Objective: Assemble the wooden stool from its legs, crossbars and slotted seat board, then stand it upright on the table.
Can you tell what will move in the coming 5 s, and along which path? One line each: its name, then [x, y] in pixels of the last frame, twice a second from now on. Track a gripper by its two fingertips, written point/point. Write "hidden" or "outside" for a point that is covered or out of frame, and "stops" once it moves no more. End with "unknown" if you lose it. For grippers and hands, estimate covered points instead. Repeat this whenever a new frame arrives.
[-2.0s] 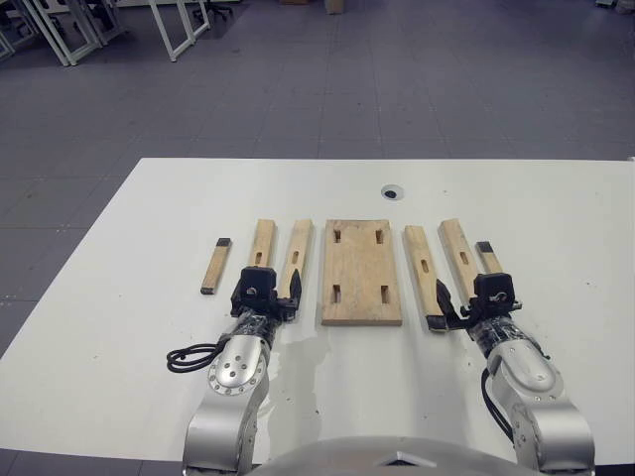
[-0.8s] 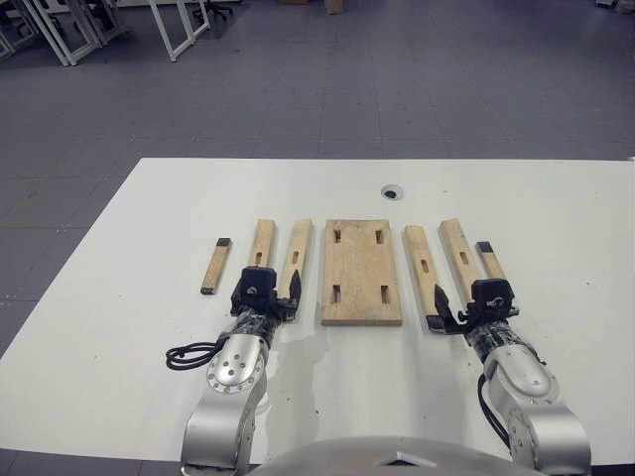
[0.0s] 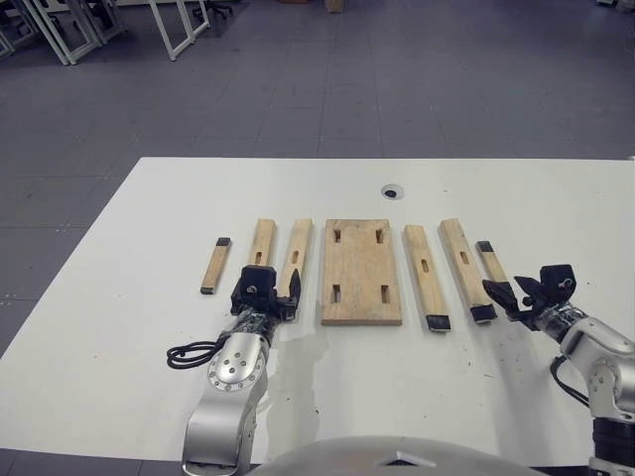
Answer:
short wooden crossbar with black ends: [493, 268] [493, 268] [500, 268] [463, 249] [355, 223] [345, 243] [346, 233] [314, 226] [252, 225] [242, 230] [245, 236]
left gripper: [297, 268]/[247, 269] [296, 266]/[247, 267] [300, 259]/[253, 260] [327, 240]/[290, 242] [360, 212]/[337, 218] [352, 202]/[331, 207] [347, 200]/[325, 197] [315, 195]/[296, 192] [250, 195]/[236, 190] [241, 201]/[228, 197] [245, 209]/[232, 205]
right gripper: [482, 281]/[514, 277] [489, 284]/[519, 278] [498, 286]/[519, 281] [467, 272]/[479, 265] [367, 250]/[380, 237] [355, 266]/[367, 253] [358, 262]/[372, 249] [369, 265]/[393, 250] [396, 271]/[439, 253] [396, 277]/[439, 260] [397, 279]/[439, 262]

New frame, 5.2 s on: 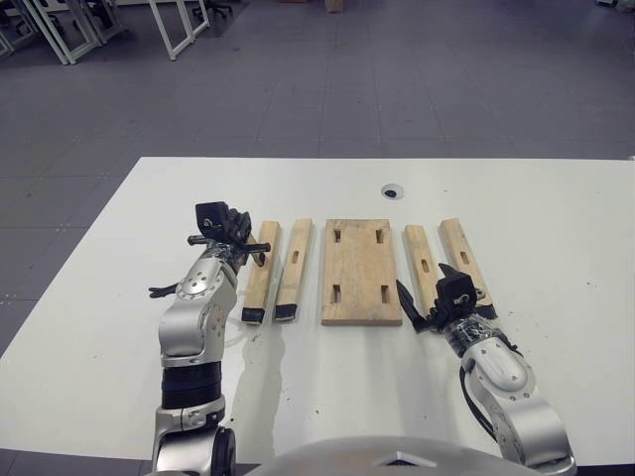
short wooden crossbar with black ends: [246, 239] [244, 244] [242, 245] [238, 248] stops
slotted wooden leg with black tip: [261, 272] [260, 273] [258, 275] [254, 281] stops
left gripper: [247, 212]/[234, 209] [250, 217]/[238, 217] [248, 219]/[236, 219] [245, 223]/[233, 222] [259, 234]/[217, 235] [234, 200]/[190, 203] [234, 155]/[184, 158] [242, 170]/[196, 173] [267, 217]/[214, 219] [273, 287]/[223, 287] [263, 313]/[230, 312]

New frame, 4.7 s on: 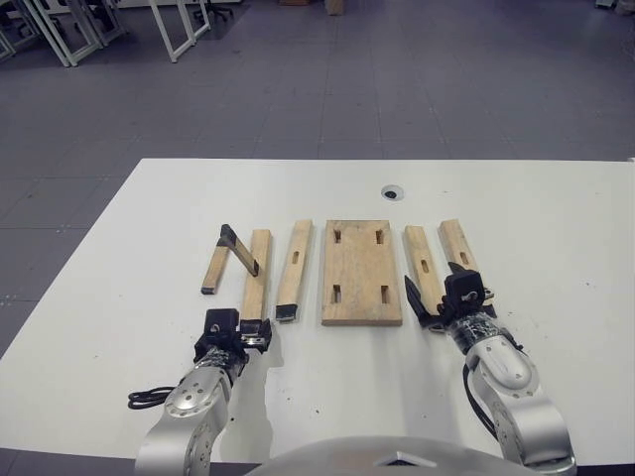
short wooden crossbar with black ends: [240, 250] [237, 251] [252, 147] [319, 64] [355, 93] [374, 96] [394, 98] [415, 99] [388, 167] [356, 211] [340, 230]
slotted wooden leg with black tip: [256, 283] [252, 283] [288, 182] [388, 101] [421, 129] [438, 141] [453, 145] [467, 137] [442, 187] [402, 224] [397, 235]
wooden seat board with four slots: [360, 272] [360, 272] [360, 272] [360, 272] [360, 272] [360, 272] [359, 274] [357, 279] [321, 319] stops
left gripper: [268, 318]/[224, 317] [260, 309]/[234, 308] [290, 228]/[264, 228] [355, 183]/[329, 182] [365, 208]/[339, 203] [330, 189]/[305, 188] [314, 208]/[294, 199] [329, 282]/[320, 249] [284, 344]/[294, 297] [284, 342]/[295, 297] [287, 335]/[292, 290]
right gripper: [405, 275]/[449, 262] [407, 272]/[451, 259] [400, 221]/[436, 216] [397, 144]/[387, 162] [395, 135]/[383, 156] [407, 151]/[397, 162] [419, 159]/[413, 165] [429, 154]/[432, 162] [405, 212]/[413, 209] [376, 247]/[389, 233] [369, 265]/[389, 244]

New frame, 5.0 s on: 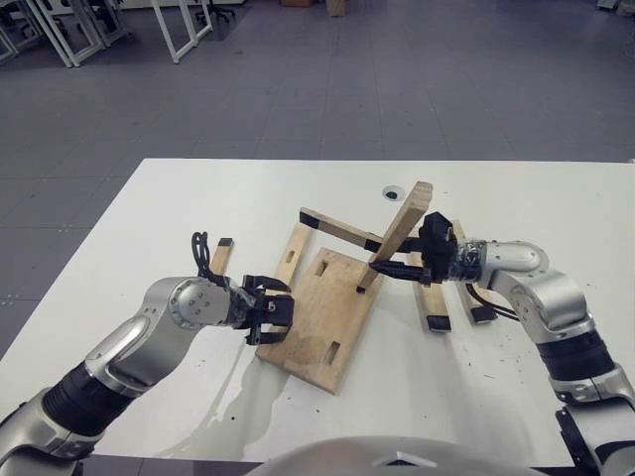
short wooden crossbar with black ends: [340, 230] [358, 224] [352, 230] [340, 227] [343, 224] [345, 221] stops
slotted wooden leg with black tip: [397, 235] [410, 236] [404, 237] [389, 226] [392, 223] stops
wooden seat board with four slots: [323, 319] [325, 319] [328, 317] [334, 308] stops
slotted wooden leg with black tip: [427, 278] [427, 278] [427, 278] [431, 279] [452, 287] [472, 294] [489, 300] stops
slotted wooden leg with black tip: [467, 270] [467, 270] [467, 270] [470, 270] [483, 270] [496, 270] [506, 271] stops
left gripper: [287, 335]/[292, 290] [288, 334]/[291, 289] [294, 333]/[292, 288] [309, 329]/[300, 285] [319, 325]/[304, 284] [329, 321]/[308, 283] [339, 318]/[312, 282] [348, 319]/[317, 285] [352, 318]/[319, 286] [324, 296]/[287, 271] [271, 312]/[236, 288]
right gripper: [369, 265]/[389, 244] [381, 262]/[398, 243] [377, 266]/[394, 246] [372, 258]/[387, 235] [384, 262]/[398, 237] [396, 266]/[410, 239] [406, 269]/[419, 241] outside [376, 105]/[409, 112] [488, 177]/[523, 176] [526, 255]/[557, 246]

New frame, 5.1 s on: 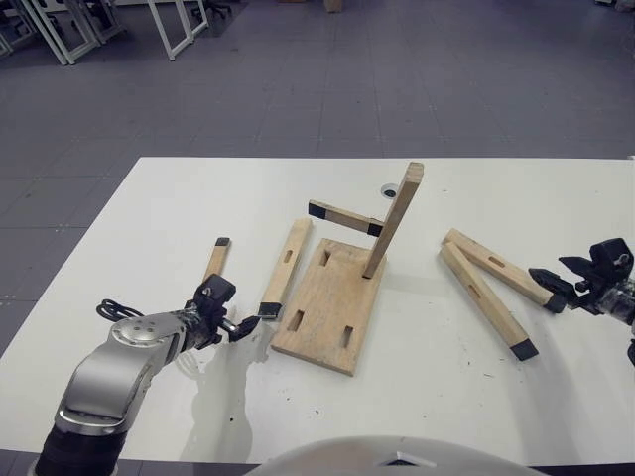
short wooden crossbar with black ends: [345, 218] [349, 218] [352, 218] [353, 217] [353, 217] [353, 217] [353, 217] [354, 220] [356, 233] [358, 246] [361, 247]
slotted wooden leg with black tip: [394, 219] [398, 215] [403, 211] [404, 210] [405, 209] [405, 209] [405, 209] [404, 210] [401, 214] stops
slotted wooden leg with black tip: [286, 269] [292, 268] [298, 267] stops
wooden seat board with four slots: [332, 306] [342, 306] [351, 306] [354, 305] [354, 304] [354, 304] [354, 304] [357, 307] [372, 317] [387, 327] [392, 328]
slotted wooden leg with black tip: [506, 271] [504, 272] [501, 273] [493, 142] [393, 153] [332, 202] [317, 196] [269, 176] [284, 214] [299, 251] [307, 260]
left gripper: [260, 317]/[225, 293] [285, 321]/[252, 296] [310, 324]/[279, 299] [329, 273]/[305, 251] [366, 239]/[342, 220] [382, 215]/[373, 206] [364, 195]/[354, 192] [315, 176]/[310, 170] [325, 220]/[317, 209] [336, 263]/[325, 247] [343, 271]/[327, 255]
right gripper: [529, 270]/[559, 259] [523, 284]/[546, 270] [517, 297]/[534, 282] [495, 207]/[518, 197] [422, 236]/[438, 217] [380, 283]/[392, 254] [385, 293]/[399, 261] [398, 309]/[420, 289] [414, 319]/[431, 295] [429, 329]/[442, 300] [433, 332]/[444, 301]

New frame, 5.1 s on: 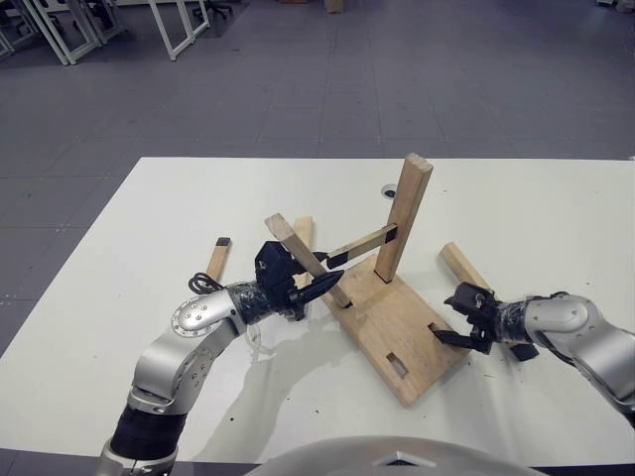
short wooden crossbar with black ends: [362, 246] [358, 239] [359, 239] [363, 240] [364, 238] [361, 237] [367, 240] [388, 246] [394, 245] [383, 243] [383, 243]
slotted wooden leg with black tip: [404, 217] [402, 215] [403, 215] [408, 215] [411, 215] [410, 217] [419, 224] [444, 235] [449, 237] [440, 231] [437, 232]
wooden seat board with four slots: [393, 327] [382, 323] [383, 323] [385, 322] [385, 321] [377, 322] [375, 326] [384, 332] stops
slotted wooden leg with black tip: [309, 261] [313, 249] [313, 248] [317, 245] [319, 242] [311, 238] [315, 235] [335, 235] [341, 231] [331, 234] [331, 234]
left gripper: [344, 271]/[327, 255] [344, 266]/[325, 249] [345, 265]/[326, 248] [348, 262]/[330, 244] [349, 260]/[333, 239] [341, 258]/[328, 235] [342, 258]/[333, 234] [360, 261]/[355, 235] [355, 272]/[342, 228] [306, 178]/[278, 142] [354, 90]/[315, 91]
right gripper: [434, 332]/[444, 301] [421, 330]/[434, 300] [392, 255]/[407, 240] [343, 216]/[356, 206] [379, 208]/[392, 197] [395, 219]/[410, 205] [401, 262]/[412, 247] [390, 355]/[392, 340] [384, 353]/[386, 339] [382, 327]/[386, 314] [375, 312]/[381, 300]

